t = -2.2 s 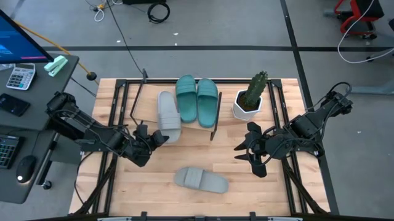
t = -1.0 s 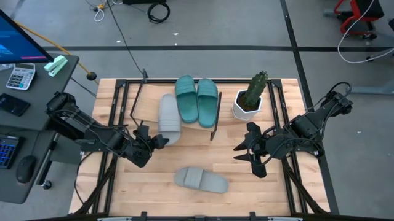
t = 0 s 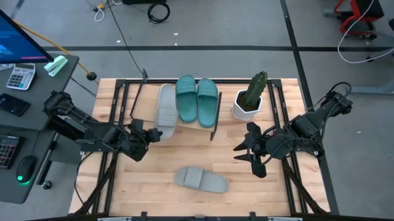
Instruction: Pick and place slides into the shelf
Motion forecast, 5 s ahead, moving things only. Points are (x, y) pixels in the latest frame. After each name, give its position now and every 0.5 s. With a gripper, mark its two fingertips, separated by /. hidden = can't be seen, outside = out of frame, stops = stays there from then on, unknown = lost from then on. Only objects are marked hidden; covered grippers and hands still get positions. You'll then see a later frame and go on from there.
robot's left gripper: (161, 132)/(162, 132) (164, 129)/(165, 129) (163, 129)/(166, 128) (162, 132)/(168, 131) (160, 133)/(168, 134) (159, 133)/(167, 134) (163, 130)/(170, 131) (164, 134)/(170, 136) (162, 140)/(168, 143) (149, 137)/(154, 139) (146, 141)/(148, 143)
robot's right gripper: (234, 159)/(233, 151) (234, 159)/(233, 151) (233, 158)/(233, 151) (233, 158)/(233, 151) (233, 158)/(233, 151) (234, 159)/(233, 151) (234, 159)/(233, 151) (234, 159)/(233, 151) (234, 165)/(233, 158) (220, 162)/(221, 155) (216, 180)/(215, 172)

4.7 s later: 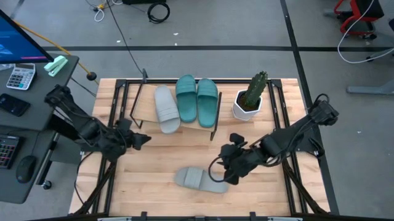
grey slide sandal: (201, 180) (201, 180) (201, 180) (201, 180) (201, 180) (201, 180) (201, 178) (202, 176) (202, 174) (196, 173) (189, 169)
robot's left gripper: (147, 136)/(151, 138) (144, 144)/(147, 147) (140, 152)/(142, 156) (140, 152)/(142, 155) (141, 152)/(142, 155) (140, 152)/(142, 155) (140, 153)/(142, 155) (140, 152)/(142, 154) (141, 151)/(142, 153) (142, 157)/(143, 159) (144, 166)/(143, 168)
robot's right gripper: (218, 163)/(219, 156) (213, 183)/(212, 176) (217, 194)/(216, 188) (230, 196)/(228, 189) (224, 195)/(221, 189) (222, 196)/(218, 189) (219, 189)/(219, 188) (222, 185)/(222, 184) (224, 184)/(224, 183) (223, 178)/(223, 177) (216, 167)/(215, 167)

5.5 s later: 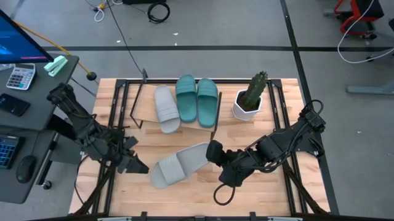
grey slide sandal: (181, 165) (179, 164) (180, 158) (182, 141) (177, 123) (164, 112) (155, 106) (145, 100) (146, 106) (145, 102) (145, 97)
robot's left gripper: (148, 170)/(148, 172) (155, 168)/(156, 171) (160, 162)/(160, 163) (163, 151)/(163, 152) (161, 137)/(161, 138) (153, 128)/(153, 128) (146, 124)/(147, 124) (135, 112)/(136, 112) (137, 122)/(138, 122) (137, 116)/(139, 116) (138, 114)/(139, 114)
robot's right gripper: (210, 160)/(210, 160) (208, 159)/(207, 158) (207, 157)/(204, 154) (210, 136)/(208, 129) (221, 136)/(224, 127) (226, 145)/(228, 137) (227, 149)/(230, 141) (226, 150)/(230, 142) (226, 150)/(229, 143) (224, 154)/(228, 146) (224, 154)/(228, 147)

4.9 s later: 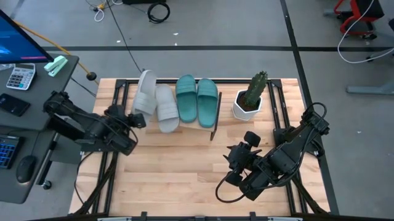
grey slide sandal: (145, 98) (145, 94) (145, 89) (147, 86) (152, 84) (152, 81) (151, 91) (150, 100) (151, 103) (150, 106) (150, 107)
robot's left gripper: (138, 115)/(139, 115) (141, 112)/(142, 112) (142, 107)/(143, 106) (144, 104)/(145, 104) (151, 104)/(153, 103) (150, 101)/(152, 101) (148, 109)/(149, 109) (142, 117)/(144, 117) (144, 120)/(146, 120) (142, 120)/(148, 120) (141, 123)/(150, 123)

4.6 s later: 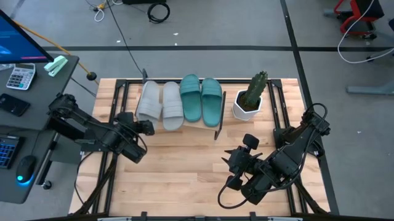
grey slide sandal: (150, 107) (150, 107) (150, 107) (150, 107) (155, 101) (149, 87) (147, 82) (153, 78) (148, 113) (127, 168) hidden
robot's left gripper: (142, 120)/(149, 120) (141, 123)/(150, 123) (145, 122)/(147, 122) (141, 122)/(143, 122) (149, 118)/(150, 118) (145, 108)/(146, 108) (141, 109)/(141, 109) (143, 97)/(144, 98) (161, 135)/(159, 136) (143, 201)/(139, 202) (153, 213)/(151, 215)
robot's right gripper: (223, 157)/(225, 151) (223, 157)/(225, 151) (222, 157)/(225, 151) (222, 157)/(225, 151) (222, 158)/(224, 152) (221, 159)/(223, 153) (220, 158)/(222, 151) (220, 159)/(222, 152) (225, 169)/(228, 163) (225, 176)/(228, 171) (224, 177)/(227, 172)

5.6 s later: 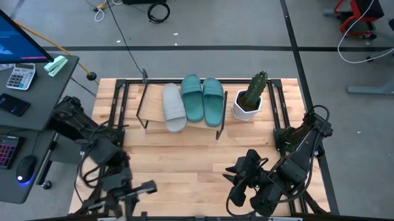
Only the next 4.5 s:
grey slide sandal: hidden hidden (148, 162) (157, 134) (156, 118) (155, 105) (143, 87) (135, 76) (136, 78) (132, 72)
robot's left gripper: outside (130, 209)/(128, 210) (145, 171)/(143, 171) (145, 149)/(145, 149) (149, 138)/(149, 138) (151, 126)/(151, 126) (143, 111)/(143, 111) (127, 92)/(127, 92) (133, 105)/(133, 105) (128, 93)/(128, 95)
robot's right gripper: (223, 174)/(226, 169) (223, 174)/(226, 169) (219, 167)/(222, 162) (217, 163)/(220, 159) (217, 163)/(220, 159) (217, 163)/(221, 159) (217, 164)/(220, 159) (217, 163)/(220, 158) (217, 163)/(220, 158) (215, 160)/(218, 155)

